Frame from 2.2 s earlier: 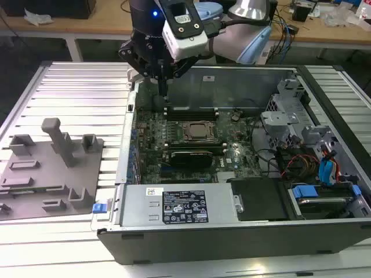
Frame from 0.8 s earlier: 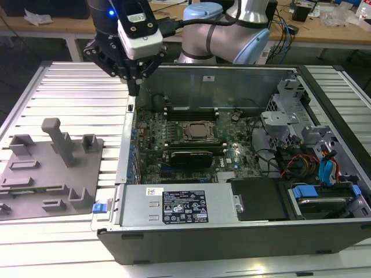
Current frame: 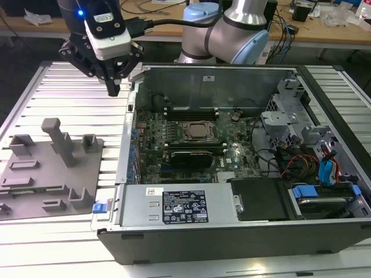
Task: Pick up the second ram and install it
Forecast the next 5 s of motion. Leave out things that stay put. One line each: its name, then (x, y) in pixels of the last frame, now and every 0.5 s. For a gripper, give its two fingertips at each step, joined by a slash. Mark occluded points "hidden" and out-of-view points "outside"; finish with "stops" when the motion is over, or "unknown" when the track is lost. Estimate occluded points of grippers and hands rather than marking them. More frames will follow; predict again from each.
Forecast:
black two-finger gripper: (111, 96)/(115, 96) (103, 96)/(108, 96) (96, 96)/(101, 96) (88, 96)/(92, 96) (80, 96)/(84, 96) (71, 97)/(76, 97) (64, 97)/(68, 97) (55, 97)/(59, 97) (48, 97)/(52, 97) (42, 97)/(47, 97) (37, 97)/(41, 97)

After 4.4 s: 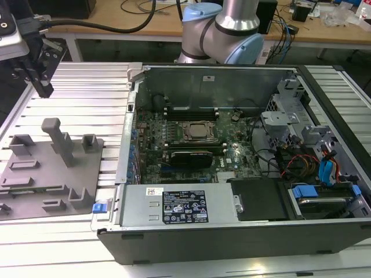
black two-finger gripper: (43, 97)/(48, 97) (38, 97)/(42, 97) (33, 97)/(37, 97) (28, 97)/(32, 97) (22, 97)/(27, 97) (15, 98)/(19, 98) (8, 99)/(12, 99) (3, 102)/(7, 102) outside outside outside

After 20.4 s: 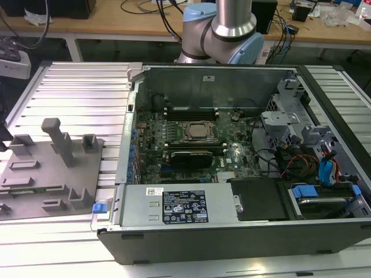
black two-finger gripper: (6, 149)/(12, 139) (8, 152)/(13, 141) (10, 156)/(16, 145) (13, 159)/(18, 148) (15, 161)/(20, 151) (21, 170)/(26, 159) (21, 173)/(26, 163) (22, 177)/(27, 167) (25, 182)/(29, 172) (27, 187)/(31, 177) (30, 192)/(34, 182)

